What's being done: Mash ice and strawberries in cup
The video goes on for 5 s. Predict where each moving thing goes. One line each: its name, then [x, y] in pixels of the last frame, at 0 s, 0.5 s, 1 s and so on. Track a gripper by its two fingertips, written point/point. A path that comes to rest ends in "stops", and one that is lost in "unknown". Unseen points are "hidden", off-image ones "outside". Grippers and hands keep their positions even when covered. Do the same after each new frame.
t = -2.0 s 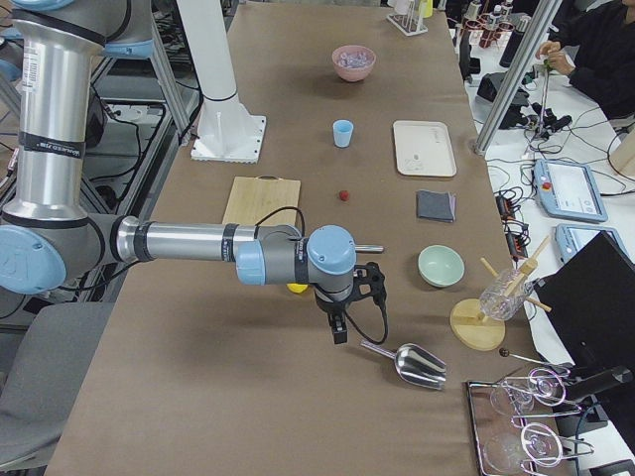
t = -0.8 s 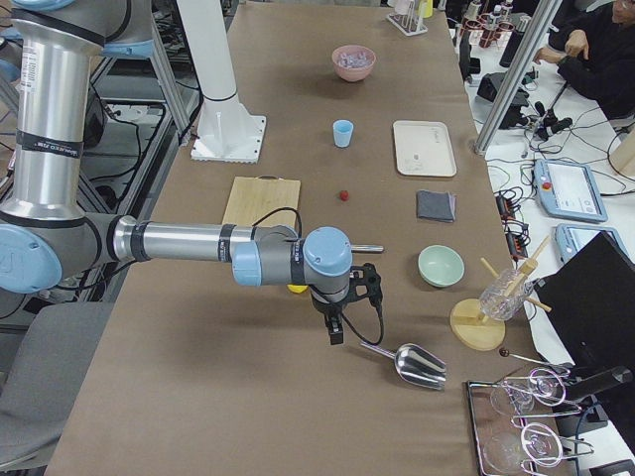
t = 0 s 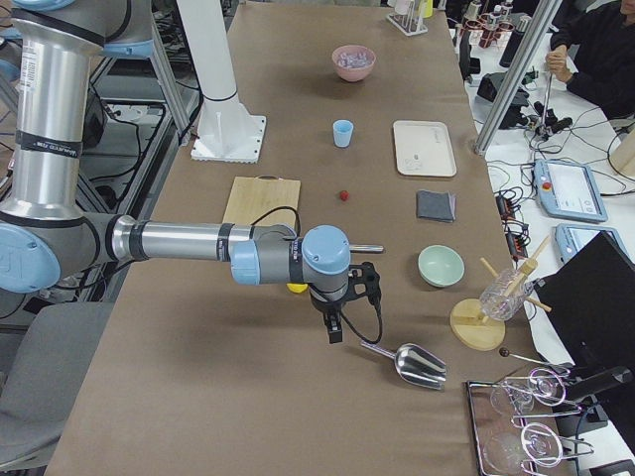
robot's left gripper: outside outside outside outside/[360, 4] [365, 18]/[363, 28] [357, 42]/[355, 52] [352, 54]/[349, 64] [351, 59]/[349, 65] [351, 60]/[350, 63] [354, 53]/[352, 56] [356, 66]/[355, 68]
robot's right gripper: [327, 301]/[334, 335] [326, 301]/[332, 336] [324, 300]/[330, 335] [324, 297]/[330, 331] [324, 291]/[331, 326] [324, 291]/[330, 326] [323, 292]/[329, 327] [322, 292]/[328, 327] [322, 291]/[328, 325] stops

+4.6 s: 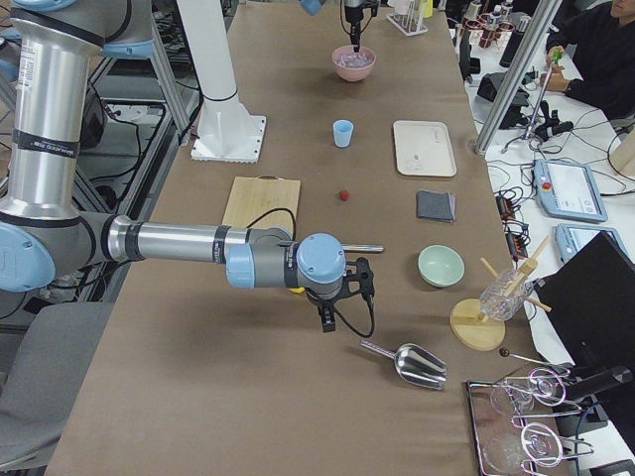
robot's left gripper: [356, 52]/[355, 55] [354, 74]/[354, 77] [344, 105]/[344, 108] [339, 119]/[339, 122] [341, 119]/[340, 124] [345, 102]/[344, 113] [352, 68]/[349, 80] [353, 50]/[349, 63] [350, 52]/[347, 64] [346, 56]/[344, 66] [343, 62]/[341, 70]
robot's right gripper: [322, 286]/[328, 321] [322, 287]/[328, 321] [322, 286]/[328, 321] [326, 276]/[331, 310] [326, 275]/[331, 309] [326, 274]/[331, 308] [325, 275]/[330, 309] [324, 275]/[329, 309] [325, 273]/[330, 306] stops

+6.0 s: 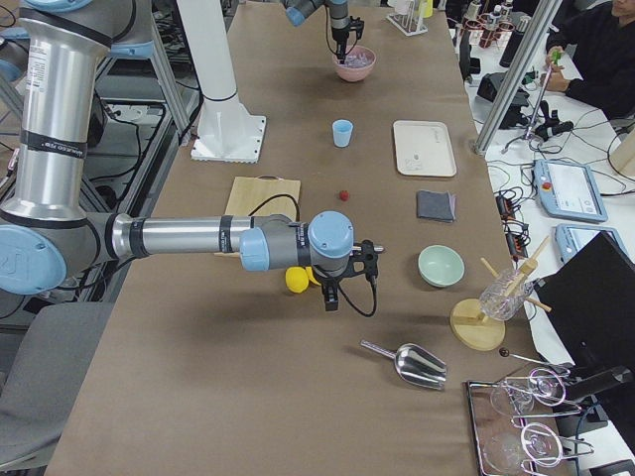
robot's left gripper: [342, 62]/[341, 66] [351, 54]/[350, 57] [350, 80]/[350, 83] [345, 110]/[345, 112] [342, 119]/[342, 122] [347, 111]/[345, 121] [365, 81]/[359, 91] [372, 45]/[361, 57] [364, 39]/[353, 52] [357, 44]/[347, 56] [352, 51]/[343, 62]
robot's right gripper: [326, 268]/[330, 302] [326, 268]/[330, 301] [326, 267]/[331, 300] [326, 267]/[331, 300] [326, 267]/[331, 300] [326, 267]/[331, 300] [326, 267]/[331, 300] [333, 259]/[336, 292] [340, 245]/[342, 276] stops

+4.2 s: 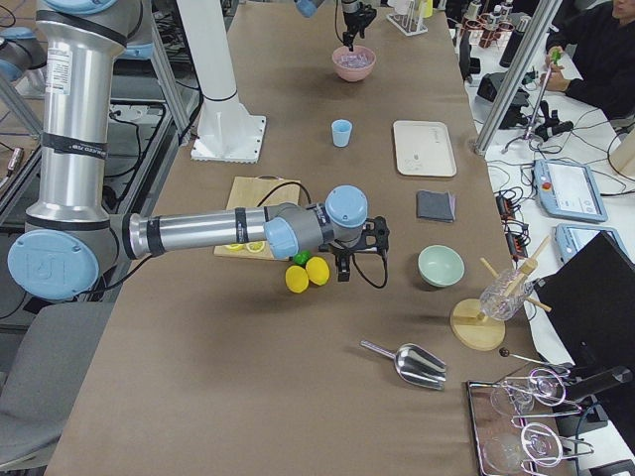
robot's left gripper: [360, 41]/[350, 53] [354, 48]/[345, 60] [350, 53]/[342, 64] [349, 54]/[341, 63] [349, 54]/[341, 63] [347, 57]/[341, 63] [346, 59]/[343, 62] [351, 52]/[348, 56] [358, 60]/[355, 64] [348, 95]/[346, 99] [344, 120]/[342, 124]

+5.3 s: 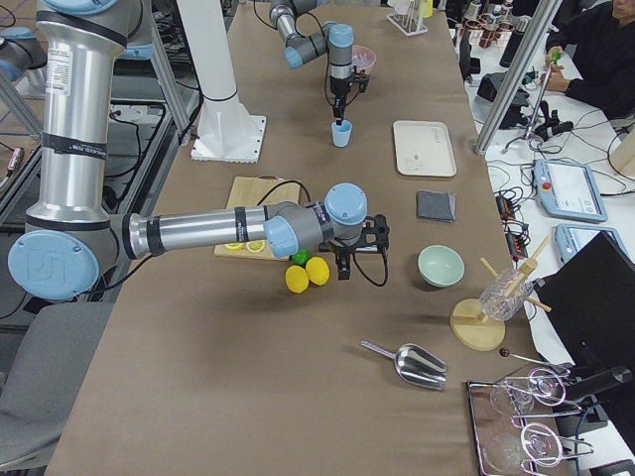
red strawberry: hidden hidden hidden hidden [343, 195] [343, 195] hidden hidden [351, 160] [349, 147] [346, 124]
robot's left gripper: [339, 124]/[338, 127] [339, 120]/[335, 128] [353, 95]/[347, 105] [359, 69]/[353, 78] [363, 47]/[357, 57] [361, 43]/[355, 54] [362, 42]/[357, 52] [362, 42]/[357, 52] [363, 40]/[357, 51] [369, 29]/[363, 40] [371, 28]/[364, 39]
robot's right gripper: [340, 242]/[343, 272] [341, 241]/[343, 272] [354, 224]/[355, 254] [360, 203]/[361, 230] [352, 182]/[352, 204] [341, 181]/[341, 200] [341, 186]/[342, 201] [344, 191]/[344, 200] [351, 175]/[351, 182] [354, 130]/[353, 137] [348, 111]/[347, 118]

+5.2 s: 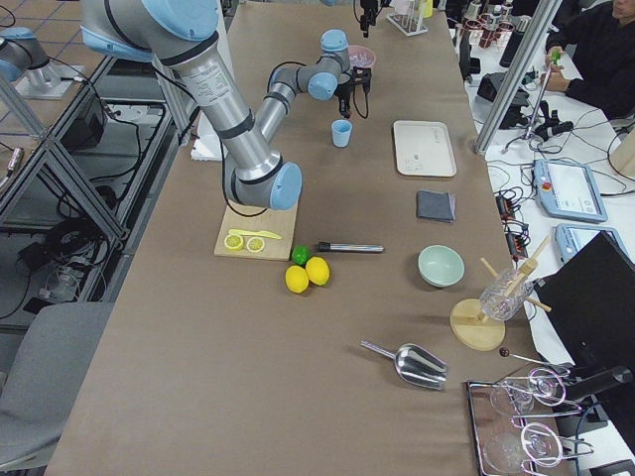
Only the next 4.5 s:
steel muddler with black tip: [351, 248] [351, 248] [351, 248] [351, 248] [351, 248] [351, 248] [351, 248] [351, 248] [352, 246] [358, 226]
robot's left gripper: [371, 28]/[364, 39] [371, 29]/[364, 40] [371, 28]/[365, 39] [373, 22]/[367, 33] [373, 14]/[368, 24] [367, 10]/[363, 19] [359, 5]/[355, 13] stops
robot's right gripper: [348, 111]/[347, 118] [345, 113]/[345, 122] [346, 107]/[344, 125] [362, 125]/[361, 145] [376, 174]/[377, 195] [383, 222]/[385, 244] [381, 239]/[384, 261] [373, 237]/[374, 258] [369, 245]/[370, 258] [377, 225]/[377, 232]

